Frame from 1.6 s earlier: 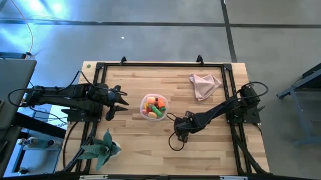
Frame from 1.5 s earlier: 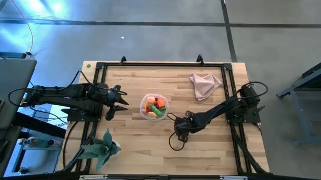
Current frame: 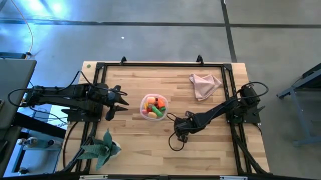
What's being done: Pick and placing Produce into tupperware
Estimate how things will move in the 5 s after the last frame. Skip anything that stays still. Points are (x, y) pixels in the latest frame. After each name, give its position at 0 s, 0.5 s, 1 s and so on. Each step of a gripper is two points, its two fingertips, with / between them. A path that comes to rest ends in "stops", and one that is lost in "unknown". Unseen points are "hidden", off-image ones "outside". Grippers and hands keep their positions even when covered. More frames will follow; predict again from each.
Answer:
robot's right gripper: (180, 129)/(181, 126) (179, 127)/(180, 125) (165, 110)/(166, 107) (154, 107)/(154, 104) (154, 107)/(155, 105) (154, 107)/(155, 105) (154, 107)/(155, 104) (154, 105)/(155, 102) (174, 107)/(174, 107) (164, 133)/(164, 133) (178, 84)/(178, 84)

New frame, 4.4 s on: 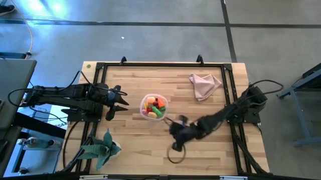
robot's left gripper: (129, 106)/(128, 110) (129, 106)/(128, 110) (129, 106)/(128, 110) (129, 106)/(128, 110) (129, 106)/(128, 110) (129, 106)/(128, 110) (129, 106)/(128, 110) (129, 106)/(128, 110) (129, 106)/(128, 110) (132, 103)/(131, 108) (113, 89)/(111, 94)
robot's right gripper: (171, 133)/(171, 133) (167, 92)/(167, 92) (204, 87)/(204, 87) (218, 101)/(218, 101) (219, 90)/(219, 90) (208, 100)/(208, 100) (202, 99)/(202, 99) stops

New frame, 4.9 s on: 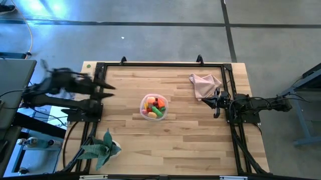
robot's left gripper: (123, 91)/(122, 96) (91, 86)/(90, 90) (119, 99)/(118, 102) (126, 106)/(126, 106) (130, 101)/(130, 102) stops

